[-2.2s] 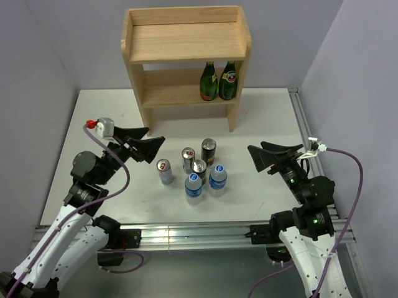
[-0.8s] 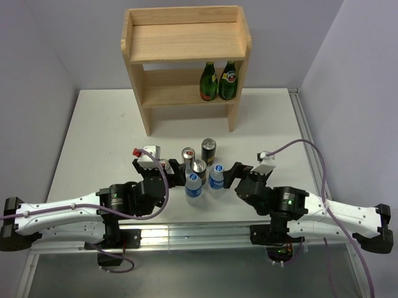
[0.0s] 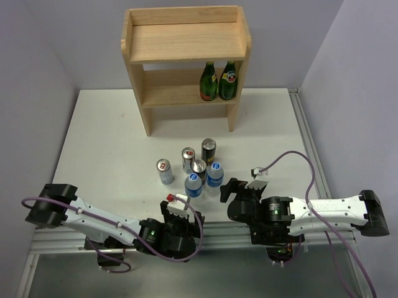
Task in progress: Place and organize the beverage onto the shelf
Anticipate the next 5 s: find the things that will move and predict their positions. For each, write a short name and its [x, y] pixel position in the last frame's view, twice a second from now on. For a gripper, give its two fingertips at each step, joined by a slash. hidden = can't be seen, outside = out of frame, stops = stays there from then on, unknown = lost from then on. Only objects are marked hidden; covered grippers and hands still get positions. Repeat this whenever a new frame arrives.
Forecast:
blue-label plastic bottle: [194, 189] [195, 186] [196, 180] [190, 178] [192, 163] [169, 87] [150, 39] [148, 29] [141, 16] [137, 14] [137, 15]
robot's left gripper: [182, 209]/[203, 216] [186, 191]/[207, 196] [186, 185]/[207, 189] [187, 181]/[196, 182] [190, 177]/[203, 180] [161, 94]/[177, 94] [151, 56]/[166, 56] [141, 44]/[157, 44] [135, 26]/[150, 25] [129, 26]/[144, 24] [125, 22]/[149, 18]

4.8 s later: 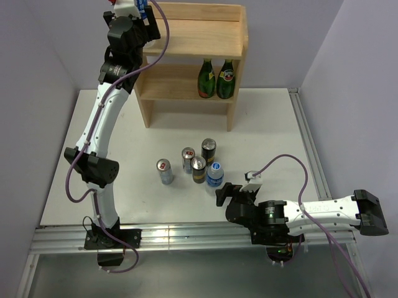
blue-label plastic bottle: [215, 178] [215, 178] [215, 178] [215, 178] [215, 178] [215, 178] [218, 173] [220, 168] [215, 149] [206, 113] [181, 48]
robot's left gripper: [126, 22]/[151, 19] [124, 22]/[149, 18] [121, 36]/[148, 32] [141, 80]/[167, 79] [185, 170]/[207, 181] [206, 194]/[227, 204] [209, 180]/[230, 185] [211, 172]/[231, 176] [214, 168]/[224, 170] [213, 160]/[226, 165] [177, 56]/[194, 56]
robot's right gripper: [217, 190]/[237, 191] [217, 190]/[237, 191] [217, 190]/[237, 191] [217, 190]/[236, 191] [228, 176]/[247, 181] [235, 168]/[254, 174] [236, 168]/[255, 174] [234, 171]/[253, 176] stops

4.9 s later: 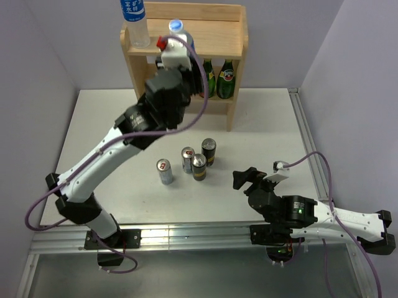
blue-label plastic bottle: [182, 50] [171, 33] [169, 24] [161, 20] [158, 19] [156, 18] [158, 17] stops
robot's left gripper: [180, 67]/[197, 68] [159, 41]/[175, 41] [162, 33]/[178, 33] [154, 29]/[169, 28] [149, 28]/[164, 26] [147, 28]/[167, 24] [150, 29]/[169, 26] [150, 33]/[172, 30] [151, 47]/[177, 43] [161, 117]/[186, 117] [160, 163]/[184, 166]
robot's right gripper: [235, 172]/[253, 177] [231, 176]/[250, 180] [229, 177]/[248, 180] [229, 177]/[248, 180] [229, 177]/[247, 181] [229, 177]/[247, 181] [229, 177]/[247, 181] [229, 177]/[247, 181] [228, 177]/[247, 181] [214, 182]/[234, 181] [189, 185]/[209, 179]

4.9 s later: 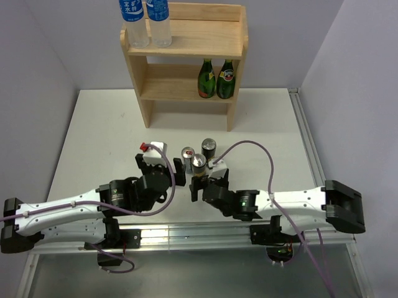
black and yellow can: [199, 167] [199, 167] [200, 165] [202, 163] [203, 149] [222, 86] [228, 50] [229, 30] [230, 30] [231, 28] [228, 25]
robot's left gripper: [160, 162]/[184, 164] [156, 174]/[179, 177] [153, 176]/[176, 179] [151, 177]/[174, 179] [143, 176]/[166, 177] [138, 176]/[161, 175] stops
robot's right gripper: [191, 185]/[211, 179] [191, 171]/[211, 169] [189, 168]/[208, 166] [193, 163]/[207, 163] [191, 152]/[206, 151] [205, 80]/[224, 81] [213, 36]/[233, 37] [220, 29]/[238, 30] [221, 29]/[239, 31] [222, 27]/[240, 29] [217, 28]/[239, 31]

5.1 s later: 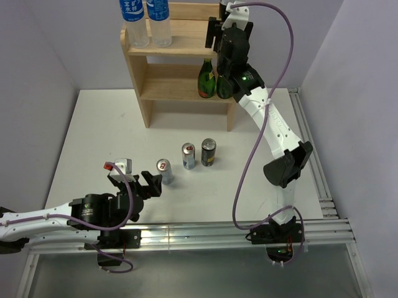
robot's right gripper: [216, 29]/[238, 31] [213, 36]/[235, 38] [216, 40]/[238, 43] [217, 44]/[239, 47] [219, 50]/[241, 53] [211, 100]/[233, 100] [206, 165]/[224, 165] [194, 166]/[212, 166] [193, 156]/[210, 157] [195, 154]/[212, 156] [200, 147]/[217, 150]

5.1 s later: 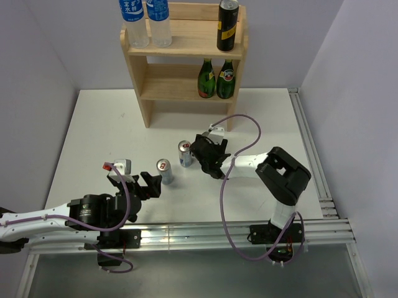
black and yellow can: [208, 145] [208, 144] [207, 131] [200, 76] [194, 44] [202, 36] [206, 33] [206, 33] [204, 34] [199, 33] [200, 31]
robot's right gripper: [200, 145]/[217, 148] [200, 143]/[213, 145] [197, 134]/[211, 134] [185, 57]/[206, 58] [184, 47]/[203, 46] [194, 36]/[213, 36] [199, 32]/[217, 33] [198, 31]/[217, 33] [194, 31]/[218, 34] [193, 33]/[218, 36] [196, 31]/[220, 34]

